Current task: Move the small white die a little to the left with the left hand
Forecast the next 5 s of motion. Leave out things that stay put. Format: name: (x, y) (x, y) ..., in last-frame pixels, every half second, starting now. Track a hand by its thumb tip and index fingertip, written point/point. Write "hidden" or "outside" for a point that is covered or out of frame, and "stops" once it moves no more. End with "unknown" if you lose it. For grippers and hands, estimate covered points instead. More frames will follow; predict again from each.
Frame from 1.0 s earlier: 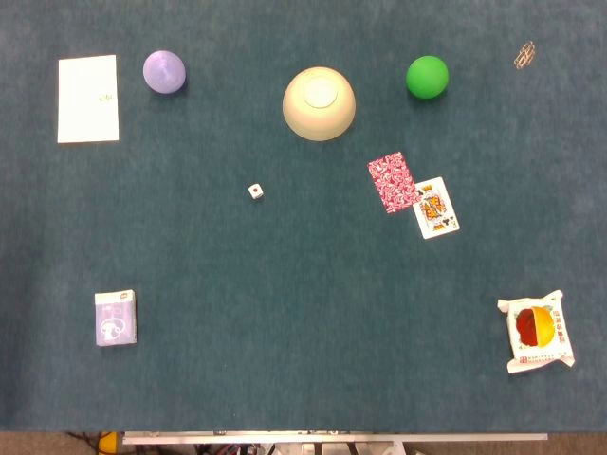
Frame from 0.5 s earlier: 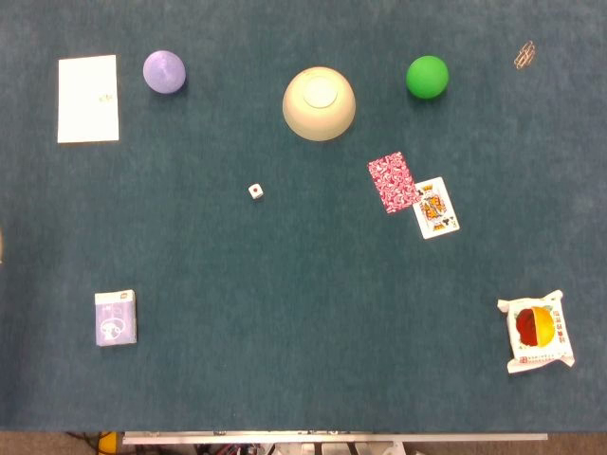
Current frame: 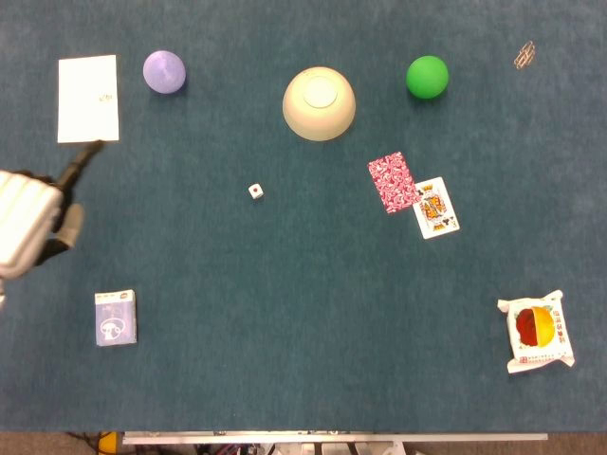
small white die: (255, 191) (255, 191) (255, 191) (255, 191) (255, 191) (255, 191) (252, 194) (244, 195) (239, 195) (238, 195) (231, 193)
silver robot hand: (77, 206)/(101, 143) (155, 207)/(201, 165) (193, 203)/(237, 168) (221, 205)/(261, 175) (234, 208)/(272, 181) (234, 209)/(269, 185) (226, 216)/(262, 192) (212, 217)/(249, 191) (209, 216)/(246, 190) (217, 217)/(252, 193) (203, 216)/(238, 191)

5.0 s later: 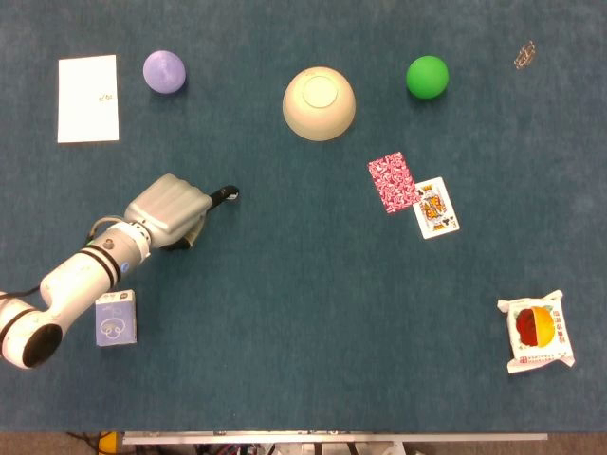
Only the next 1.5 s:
silver robot hand: (203, 216)/(238, 191) (184, 210)/(220, 182) (106, 173)/(135, 117) outside

